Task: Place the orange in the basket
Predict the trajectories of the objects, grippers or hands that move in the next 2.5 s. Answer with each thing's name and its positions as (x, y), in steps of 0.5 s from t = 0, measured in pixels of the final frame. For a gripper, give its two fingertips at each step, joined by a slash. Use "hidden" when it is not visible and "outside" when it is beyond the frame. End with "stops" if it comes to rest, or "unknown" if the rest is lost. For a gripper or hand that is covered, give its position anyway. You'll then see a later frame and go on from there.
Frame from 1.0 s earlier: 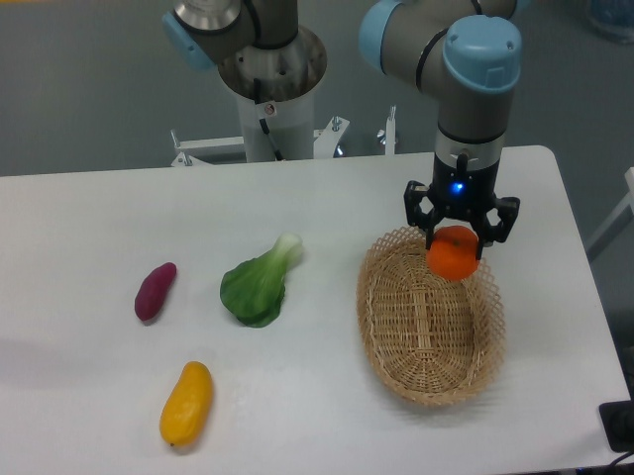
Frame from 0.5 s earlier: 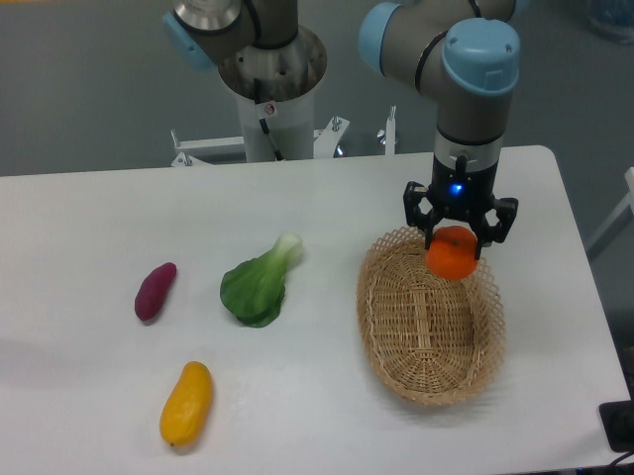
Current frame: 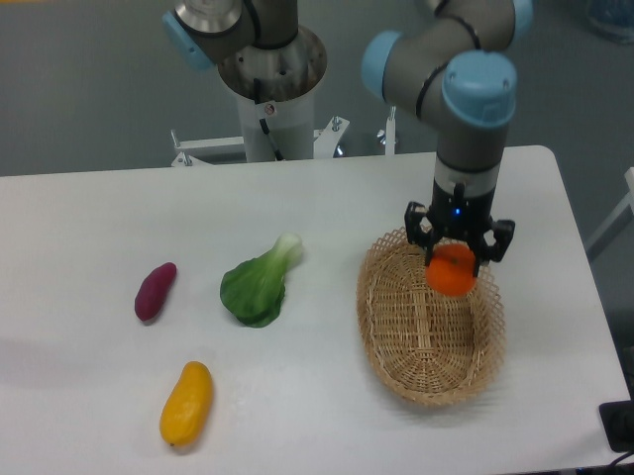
orange: (452, 270) (438, 300) (426, 319) (414, 325) stops
gripper: (472, 268)/(430, 258) (469, 301)/(430, 291) (441, 325)/(403, 318) (437, 325)/(391, 316) (458, 318)/(402, 309) (496, 290)/(432, 283)

